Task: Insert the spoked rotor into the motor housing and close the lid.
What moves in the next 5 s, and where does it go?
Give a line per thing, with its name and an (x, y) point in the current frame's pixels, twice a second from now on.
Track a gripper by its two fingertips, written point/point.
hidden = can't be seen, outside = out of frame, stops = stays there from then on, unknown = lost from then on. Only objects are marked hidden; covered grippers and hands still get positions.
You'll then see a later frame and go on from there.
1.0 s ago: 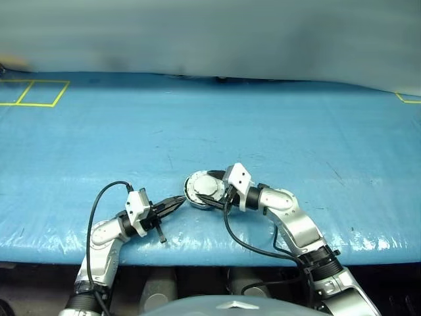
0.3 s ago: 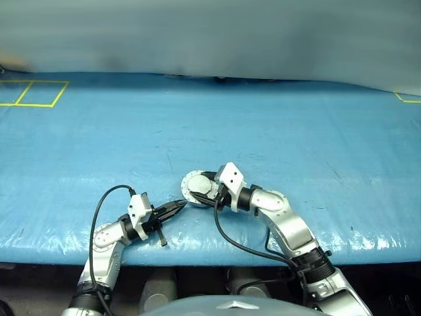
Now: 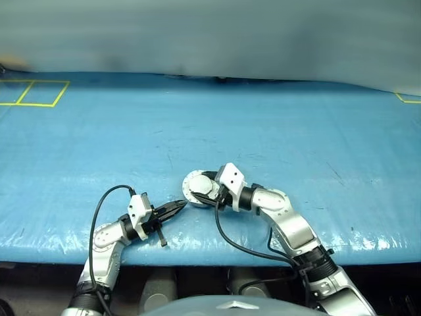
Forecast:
silver motor housing with lid: (201, 188) (201, 187) (201, 187) (201, 187) (201, 187) (201, 187) (200, 187) (201, 174) (201, 162) (193, 164) (185, 168)
left gripper: (185, 200)/(187, 202) (184, 196)/(185, 197) (186, 180)/(188, 182) (186, 182)/(188, 184) (186, 183)/(188, 185) (185, 183)/(187, 185) (185, 182)/(187, 184) (185, 176)/(187, 175) (185, 170)/(188, 167) (185, 168)/(187, 164) (183, 167)/(185, 162)
right gripper: (191, 192)/(201, 173) (191, 191)/(202, 171) (191, 192)/(201, 172) (193, 187)/(207, 167) (210, 174)/(226, 165) (208, 184)/(211, 188) (209, 188)/(212, 192) (212, 176)/(214, 180) (214, 163)/(216, 168) (209, 161)/(212, 166) (207, 158)/(210, 164)

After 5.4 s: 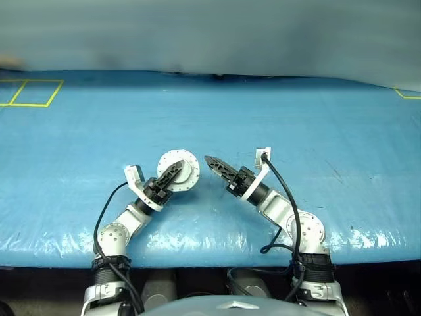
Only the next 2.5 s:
silver motor housing with lid: (178, 171) (176, 144) (180, 136) (181, 137) stops
left gripper: (182, 166)/(184, 160) (178, 141)/(179, 134) (184, 137)/(188, 136) (186, 145)/(196, 155) (189, 154)/(204, 173) (185, 155)/(202, 176)
right gripper: (205, 156)/(208, 163) (210, 156)/(214, 163) (218, 160)/(225, 162) (228, 163)/(239, 158) (237, 167)/(254, 154) (244, 175)/(263, 158)

